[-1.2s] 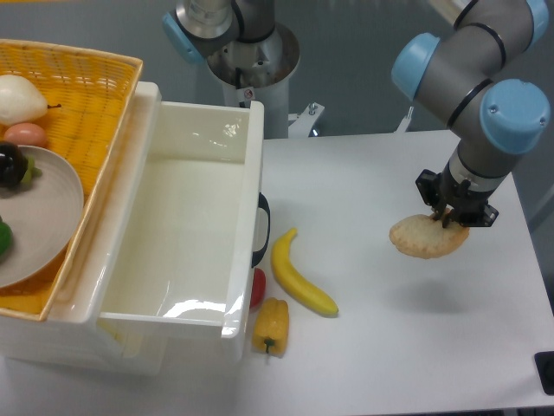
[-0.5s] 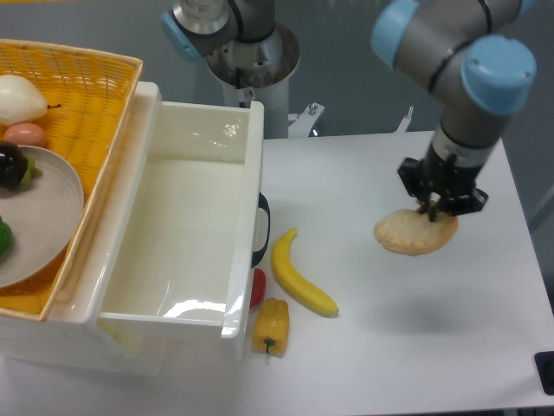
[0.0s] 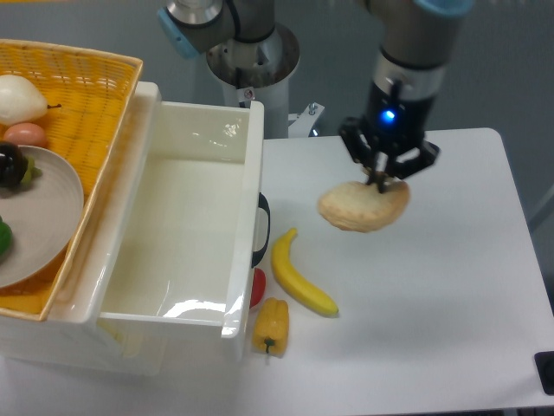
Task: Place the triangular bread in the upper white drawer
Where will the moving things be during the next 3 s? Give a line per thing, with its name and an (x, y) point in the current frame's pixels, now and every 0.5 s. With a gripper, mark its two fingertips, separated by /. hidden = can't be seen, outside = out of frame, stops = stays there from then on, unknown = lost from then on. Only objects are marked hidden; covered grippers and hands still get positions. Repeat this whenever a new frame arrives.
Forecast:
triangular bread: (364, 205) (262, 197) (218, 207) (208, 222) (227, 237) stops
black gripper: (370, 185)/(382, 192) (272, 178)/(283, 187) (230, 189)/(240, 198) (205, 194)/(222, 210) (198, 189)/(231, 216) (231, 175)/(278, 205) (311, 161)/(369, 182)

